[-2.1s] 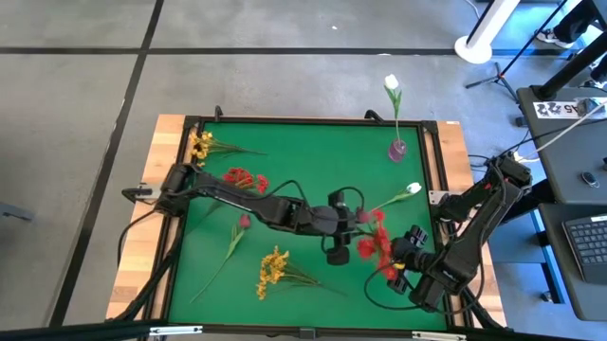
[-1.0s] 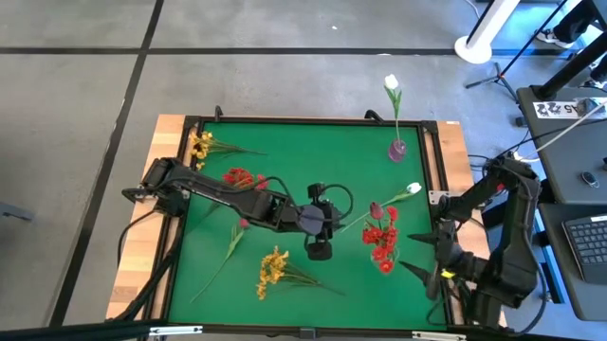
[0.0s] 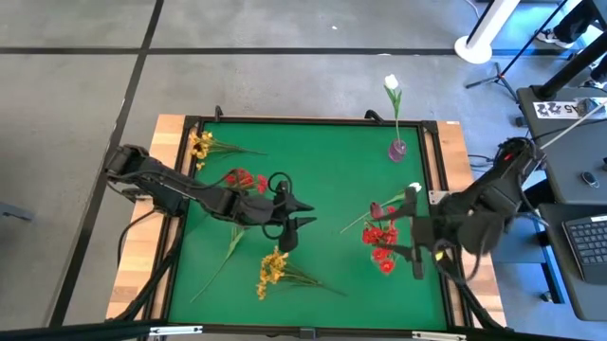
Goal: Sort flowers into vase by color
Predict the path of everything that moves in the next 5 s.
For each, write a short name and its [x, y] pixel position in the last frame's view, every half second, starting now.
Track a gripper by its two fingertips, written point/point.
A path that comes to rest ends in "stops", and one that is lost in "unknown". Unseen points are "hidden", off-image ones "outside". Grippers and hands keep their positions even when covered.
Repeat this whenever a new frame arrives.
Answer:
yellow flower bunch: [214, 148] [214, 148] [214, 148] [214, 148] [214, 148] [214, 148] [214, 148] [214, 149] [214, 150] [233, 151] [252, 152]
robot's left gripper: [314, 210]/[315, 219] [284, 184]/[287, 192] [242, 178]/[247, 183] [231, 151]/[238, 155] [225, 144]/[237, 145] [227, 153]/[238, 152] [239, 149]/[248, 153] [221, 143]/[229, 150] [221, 150]/[226, 156] [234, 138]/[234, 139] [264, 133]/[264, 133]
robot's right gripper: [372, 241]/[371, 219] [385, 182]/[385, 162] [402, 162]/[405, 146] [396, 167]/[398, 151] [396, 169]/[398, 153] [396, 180]/[396, 163] [396, 182]/[395, 165] [396, 182]/[395, 165] [396, 181]/[395, 164] [395, 175]/[396, 159] [372, 161]/[376, 144]

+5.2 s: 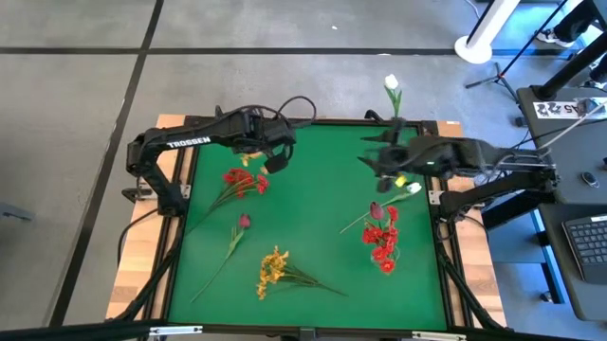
yellow flower bunch: [260, 152] [272, 162] [284, 172] [293, 176] [294, 155] [295, 134] [298, 132] [301, 129] [303, 127] [304, 131] [304, 135]
robot's left gripper: [272, 138]/[272, 138] [294, 155]/[294, 155] [300, 164]/[300, 164] [300, 167]/[300, 167] [299, 160]/[302, 166] [280, 142]/[286, 154] [309, 169]/[312, 182] [329, 144]/[330, 156] [328, 130]/[332, 151] [324, 122]/[330, 136] [329, 142]/[329, 142]
robot's right gripper: [359, 157]/[362, 139] [335, 154]/[336, 138] [336, 150]/[337, 136] [338, 148]/[338, 146] [342, 148]/[342, 147] [355, 135]/[355, 135] [367, 131]/[367, 131] [366, 137]/[366, 137] [350, 144]/[350, 143] [343, 149]/[343, 148] [345, 157]/[344, 153]

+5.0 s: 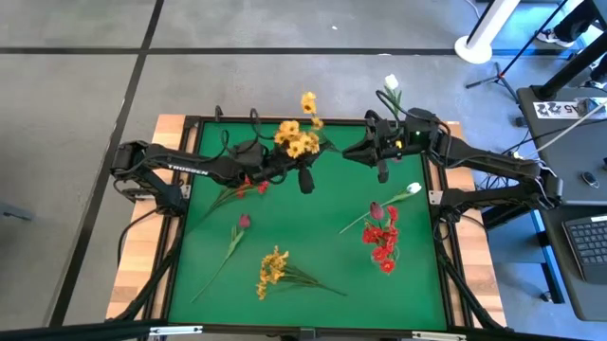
yellow flower bunch: [304, 135] [310, 142] [316, 149] [317, 151] [316, 147] [337, 124] [371, 109] [402, 107] [408, 105] [412, 105] [416, 104]
robot's left gripper: [329, 142]/[329, 142] [332, 150]/[332, 150] [331, 162]/[332, 162] [331, 163]/[332, 164] [329, 157]/[330, 160] [320, 155]/[326, 169] [310, 158]/[317, 173] [312, 163]/[317, 175] [307, 163]/[310, 173] stops
robot's right gripper: [345, 157]/[344, 153] [342, 161]/[341, 150] [332, 179]/[330, 167] [332, 176]/[330, 170] [330, 169]/[330, 169] [339, 151]/[339, 151] [391, 122]/[391, 122] [395, 129]/[395, 129] [406, 127]/[406, 127] stops

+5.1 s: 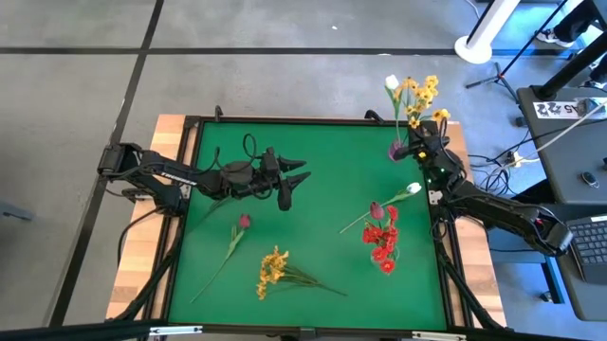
yellow flower bunch: [417, 104] [418, 111] [421, 114] [426, 111] [420, 109] [410, 108] [405, 110] stops
robot's left gripper: [307, 164]/[310, 174] [306, 167]/[310, 176] [306, 167]/[310, 177] [306, 168]/[310, 178] [306, 168]/[310, 177] [306, 168]/[310, 177] [306, 168]/[310, 177] [306, 168]/[310, 177] [306, 172]/[309, 181] [314, 200]/[315, 210] [304, 231]/[305, 241]
robot's right gripper: [410, 127]/[410, 127] [398, 128]/[398, 128] [398, 134]/[398, 134] [407, 127]/[407, 127] [411, 124]/[411, 124] [406, 130]/[406, 130] [402, 135]/[407, 133] [397, 138]/[412, 133] [409, 135]/[425, 130] [425, 151]/[429, 136] [433, 176]/[429, 156]

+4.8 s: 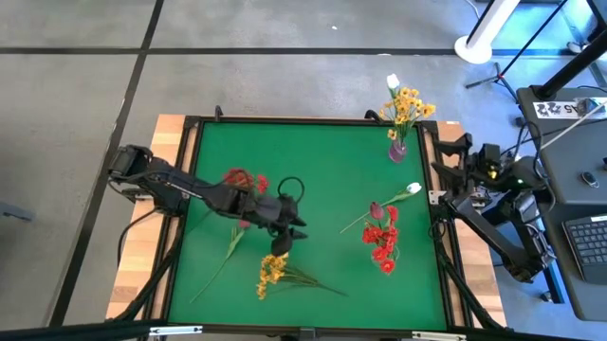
white tulip: [391, 202] [391, 202] [391, 202] [391, 202] [391, 202] [391, 202] [391, 202] [391, 202] [389, 200] [386, 197] [376, 182]
robot's left gripper: [306, 226]/[306, 236] [302, 235]/[304, 245] [304, 230]/[305, 240] [304, 227]/[305, 238] [304, 226]/[305, 237] [304, 224]/[306, 234] [305, 217]/[308, 227] [305, 215]/[308, 225] [305, 215]/[308, 225] [306, 215]/[309, 225] [311, 211]/[313, 221]
robot's right gripper: [432, 162]/[433, 143] [414, 187]/[416, 175] [403, 185]/[412, 181] [398, 191]/[410, 189] [399, 198]/[411, 193] [404, 182]/[411, 174] [394, 184]/[392, 165] [394, 204]/[387, 186] [399, 212]/[393, 196] [394, 200]/[392, 195] [386, 182]/[386, 181]

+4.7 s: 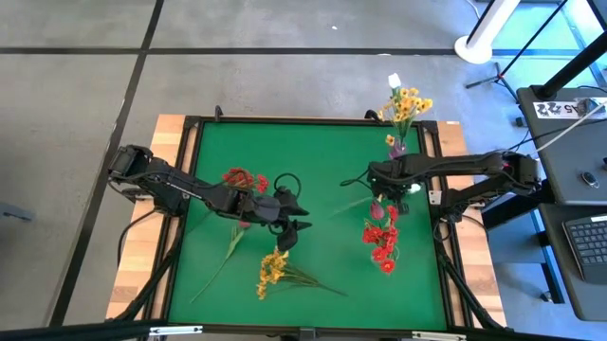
white tulip: [384, 195] [370, 173] [362, 161] [360, 166] [358, 169] [358, 169] [358, 168] [361, 157] [370, 146] [384, 139] [392, 135]
robot's left gripper: [309, 215]/[311, 225] [314, 198]/[318, 208] [315, 164]/[319, 174] [314, 183]/[315, 193] [312, 184]/[314, 194] [311, 180]/[313, 188] [312, 182]/[312, 182] [308, 173]/[308, 173] [311, 147]/[311, 147] [324, 133]/[324, 133] [333, 160]/[333, 160]
robot's right gripper: [390, 194]/[390, 193] [383, 173]/[383, 172] [377, 160]/[377, 160] [371, 164]/[371, 164] [370, 164]/[370, 164] [370, 164]/[370, 164] [369, 165]/[369, 164] [370, 163]/[371, 150] [383, 152]/[385, 139] [394, 154]/[395, 141] [373, 154]/[375, 142]

